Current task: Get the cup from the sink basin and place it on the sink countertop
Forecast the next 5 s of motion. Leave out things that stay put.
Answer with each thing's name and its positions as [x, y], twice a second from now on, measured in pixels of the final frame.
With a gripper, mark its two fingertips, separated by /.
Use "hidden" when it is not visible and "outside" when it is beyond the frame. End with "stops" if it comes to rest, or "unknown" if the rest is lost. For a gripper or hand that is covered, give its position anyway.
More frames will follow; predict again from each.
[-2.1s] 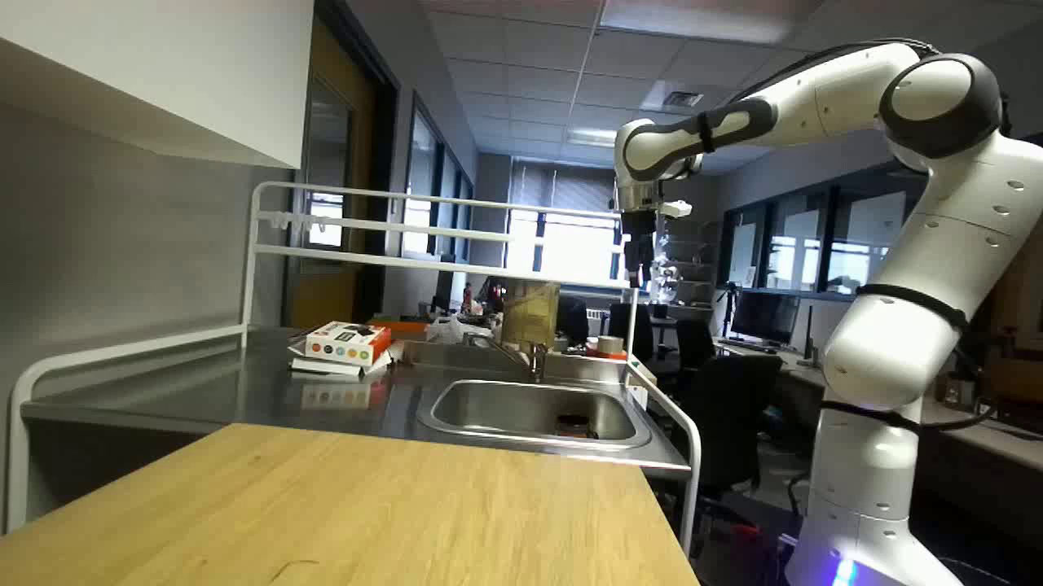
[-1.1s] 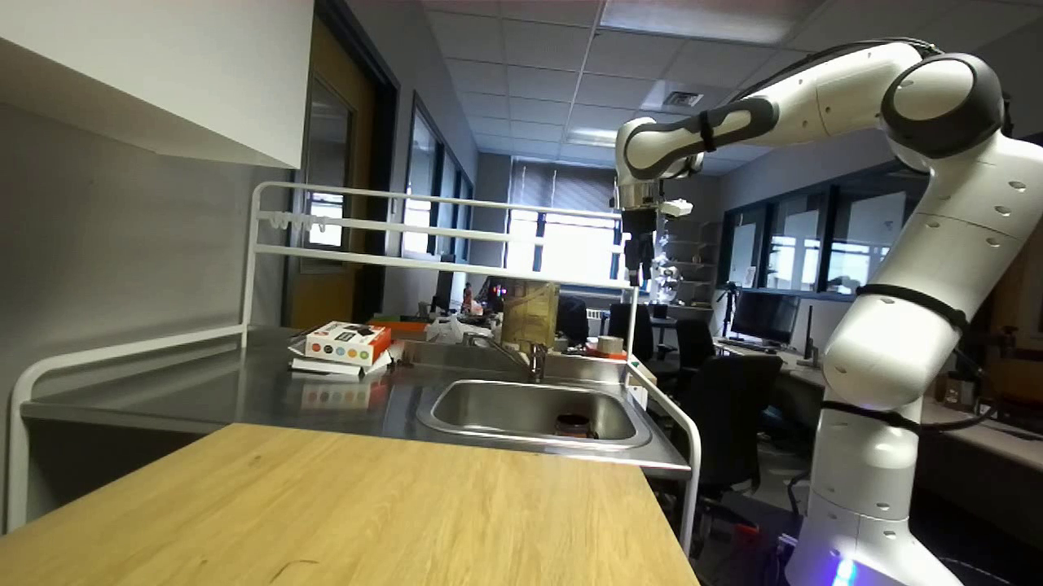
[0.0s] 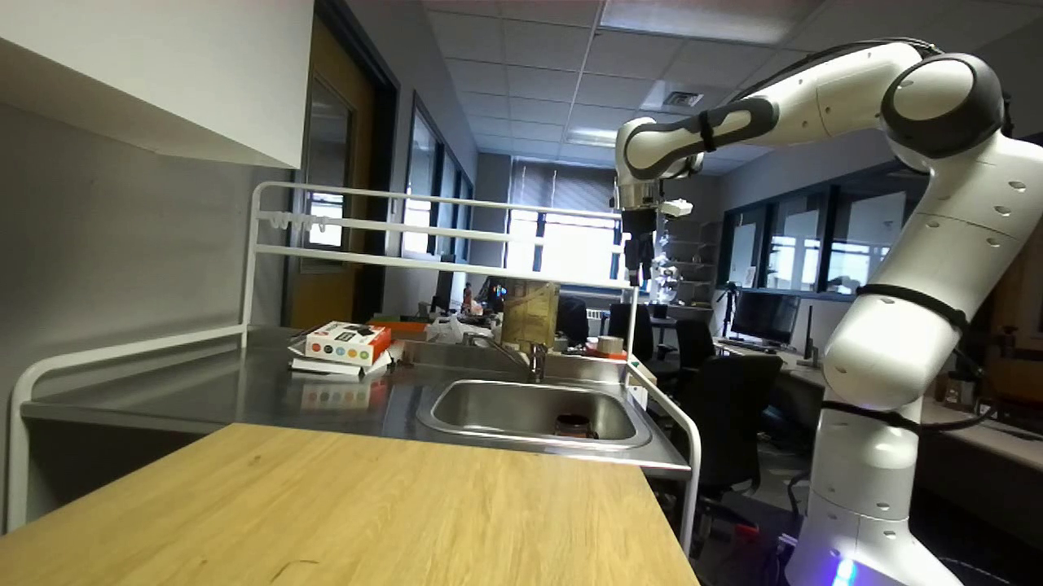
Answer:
gripper: [646, 278]/[636, 285] [646, 278]/[636, 285] [646, 278]/[636, 285] [646, 278]/[636, 285] [645, 281]/[634, 288] [640, 286]/[629, 293] [627, 295]/[613, 301] [611, 308]/[591, 312] [597, 327]/[571, 331] [584, 360]/[555, 364] [581, 392]/[550, 394]

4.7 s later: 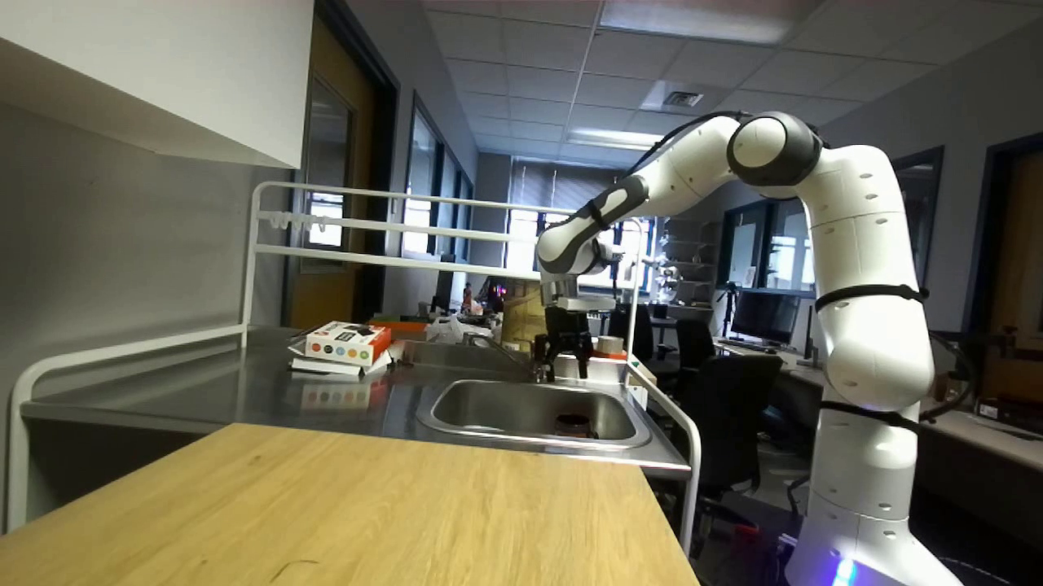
brown mug with dark rim: [574, 439] [574, 439] [574, 439] [576, 439] [580, 438] [582, 436] [583, 418] [585, 390] [590, 376] stops
gripper: [583, 376]/[553, 380] [582, 403]/[549, 405] [589, 421]/[556, 423] [585, 427]/[559, 429] [571, 430]/[565, 430] [572, 427]/[568, 427] [570, 408]/[566, 408] [575, 372]/[572, 372] [584, 360]/[582, 360] [600, 365]/[599, 366] [599, 362]/[599, 363]

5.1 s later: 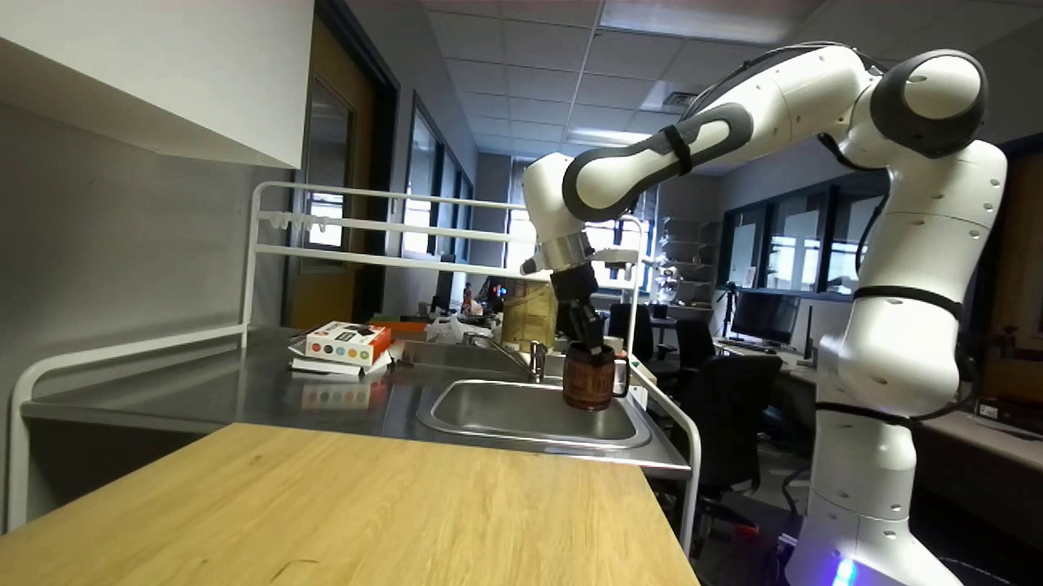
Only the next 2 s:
brown mug with dark rim: [590, 378] [586, 400] [592, 423] stops
gripper: [597, 362]/[598, 363] [598, 376]/[601, 377] [610, 404]/[614, 405] [606, 405]/[617, 406] [594, 401]/[627, 405]

